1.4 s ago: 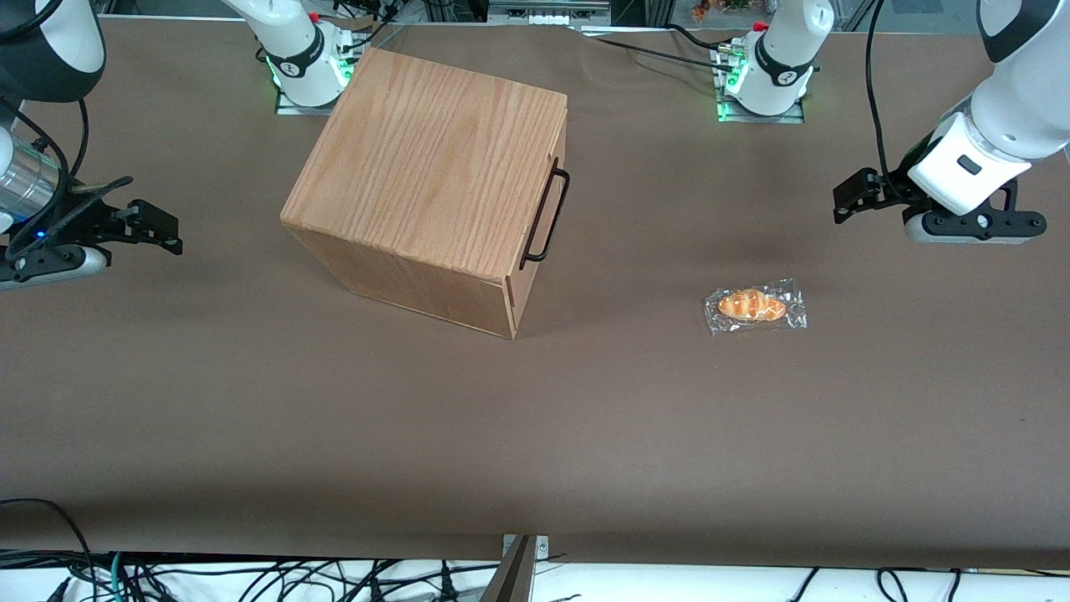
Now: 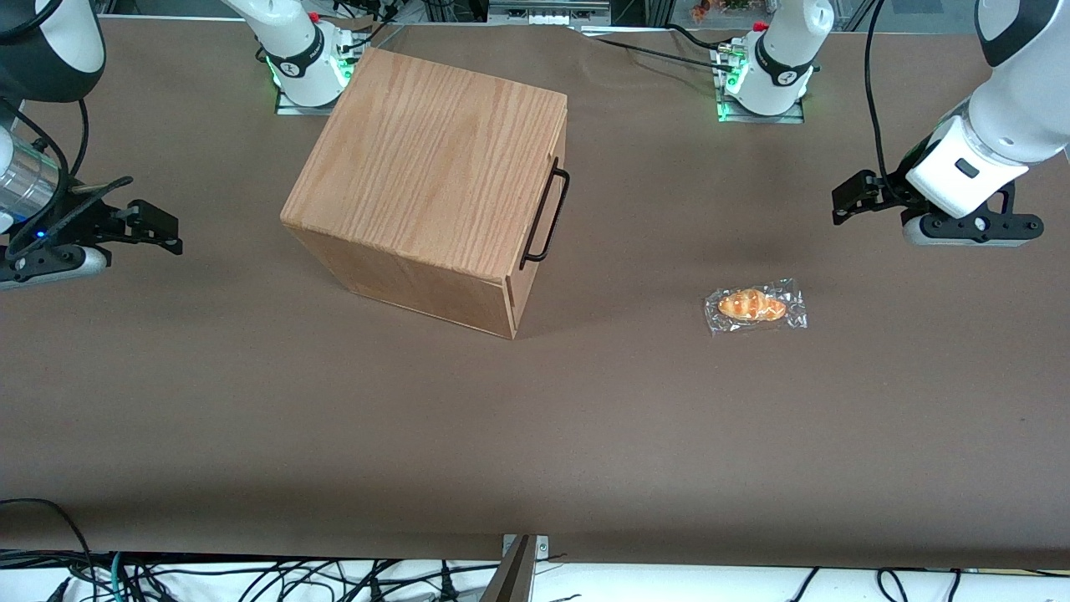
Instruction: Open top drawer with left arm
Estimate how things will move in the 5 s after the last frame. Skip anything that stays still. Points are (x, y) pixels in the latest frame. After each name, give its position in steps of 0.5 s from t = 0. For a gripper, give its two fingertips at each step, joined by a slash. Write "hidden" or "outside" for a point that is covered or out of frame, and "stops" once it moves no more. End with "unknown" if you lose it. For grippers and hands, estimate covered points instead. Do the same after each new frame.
wooden top drawer with black handle: (445, 187) (445, 187) (445, 187) (445, 187) (445, 187) (445, 187) (448, 188) (464, 192) (491, 199) (513, 204) (524, 207)
gripper: (836, 218)/(900, 219) (827, 215)/(890, 217) (711, 182)/(770, 199) (579, 181)/(632, 203) (560, 216)/(610, 235) (550, 216)/(598, 235) (552, 219)/(600, 238) (563, 227)/(611, 247) (600, 249)/(649, 265) (616, 252)/(666, 268) (626, 254)/(675, 271)

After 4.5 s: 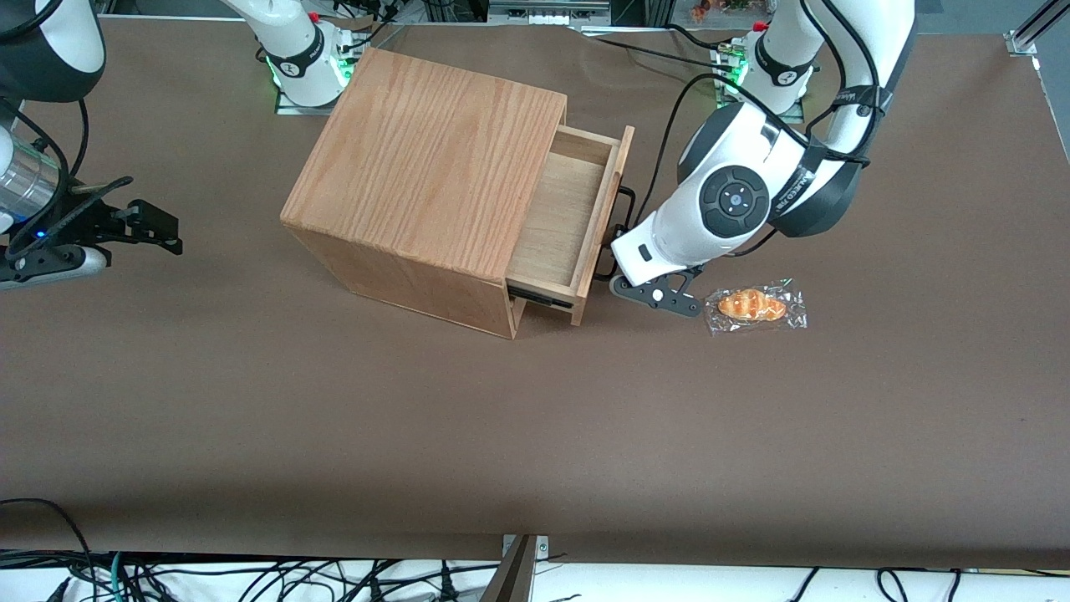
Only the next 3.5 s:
wooden top drawer with black handle: (513, 204) (524, 207) (535, 209) (543, 211) stops
gripper: (616, 252)/(666, 268) (626, 254)/(675, 271) (642, 257)/(691, 275) (647, 257)/(696, 276) (648, 256)/(697, 275) (662, 231)/(714, 251) (734, 217)/(794, 233) (835, 233)/(899, 238)

